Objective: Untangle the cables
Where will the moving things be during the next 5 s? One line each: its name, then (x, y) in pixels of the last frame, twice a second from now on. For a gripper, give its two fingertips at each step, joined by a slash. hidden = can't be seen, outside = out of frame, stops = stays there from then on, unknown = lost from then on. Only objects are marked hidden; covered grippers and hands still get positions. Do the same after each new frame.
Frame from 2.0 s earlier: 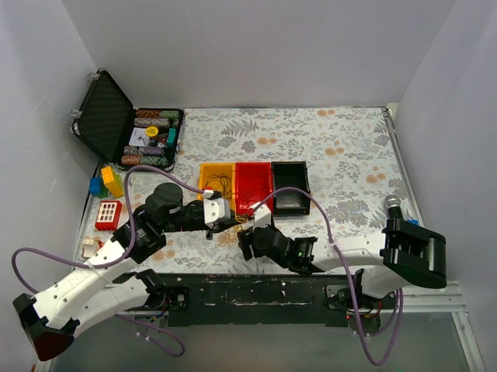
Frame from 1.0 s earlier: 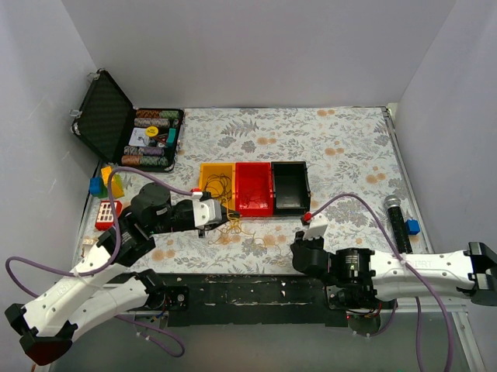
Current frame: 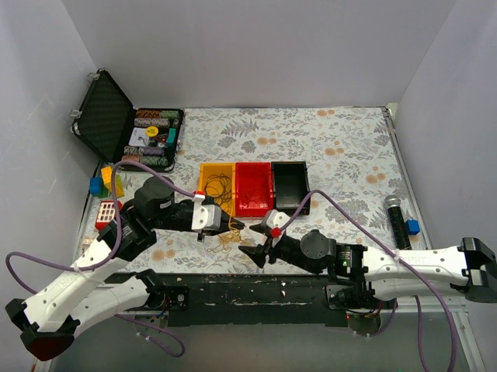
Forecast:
yellow cable: (230, 239) (231, 236) (250, 228) (261, 227) (264, 233) (263, 240) (262, 242) (262, 242) (271, 245) (269, 251) (264, 259)
yellow cable: (228, 236) (230, 234) (243, 221) (253, 219) (258, 225) (257, 234) (256, 236) (257, 238) (264, 242) (263, 248) (256, 256)
robot's left gripper: (245, 225)/(244, 228) (246, 228)/(245, 231) (244, 222)/(244, 235) (237, 210)/(242, 244) (208, 183)/(230, 211) (239, 228)/(240, 259) (245, 237)/(245, 249) (251, 241)/(251, 248) (246, 238)/(247, 241) (247, 217)/(252, 248) (252, 222)/(255, 253)
robot's right gripper: (238, 246)/(249, 227) (237, 241)/(247, 225) (254, 227)/(254, 227) (257, 228)/(257, 228) (259, 231)/(259, 231) (255, 232)/(255, 232) (251, 231)/(251, 231) (245, 230)/(245, 230) (255, 230)/(255, 230) (253, 240)/(253, 240) (247, 247)/(247, 247)

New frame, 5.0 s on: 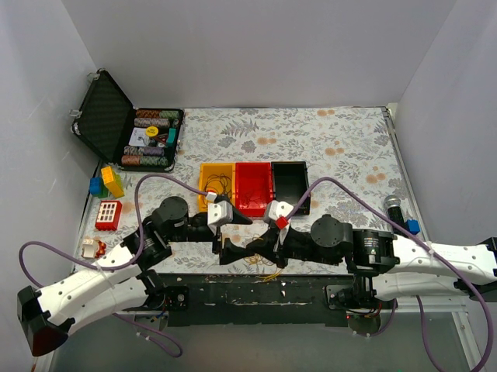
yellow cable: (263, 260) (260, 259) (265, 251) (280, 242) (328, 207) (300, 208) (280, 202) (291, 185) (293, 182) (297, 183) (289, 194)
yellow cable: (256, 257) (250, 259) (256, 255) (246, 261) (228, 260) (228, 249) (232, 244) (235, 243) (235, 235) (237, 232) (241, 227)
robot's left gripper: (253, 223)/(256, 253) (257, 234)/(258, 247) (253, 238)/(254, 244) (241, 249)/(241, 251) (224, 253)/(224, 255) (223, 245)/(223, 247) (232, 237)/(232, 239) (233, 234)/(233, 236) (231, 226)/(231, 229) (233, 224)/(233, 226) (238, 219)/(238, 222)
robot's right gripper: (246, 247)/(246, 247) (239, 245)/(239, 245) (243, 242)/(243, 242) (262, 223)/(262, 223) (299, 189)/(299, 189) (292, 163)/(292, 163) (284, 162)/(284, 162) (288, 141)/(288, 141) (287, 138)/(287, 138) (292, 145)/(292, 145) (283, 169)/(289, 166)

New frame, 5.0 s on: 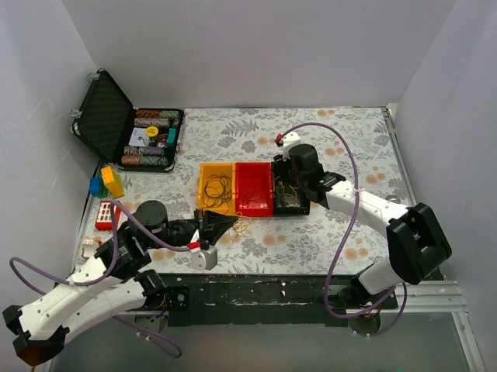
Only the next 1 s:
yellow cable: (241, 226) (287, 197) (290, 195)
robot's left gripper: (239, 218)/(239, 221) (273, 191)/(273, 193) (288, 166)/(291, 176)
robot's right gripper: (281, 170)/(291, 166) (295, 155)/(320, 151) (316, 171)/(341, 170)

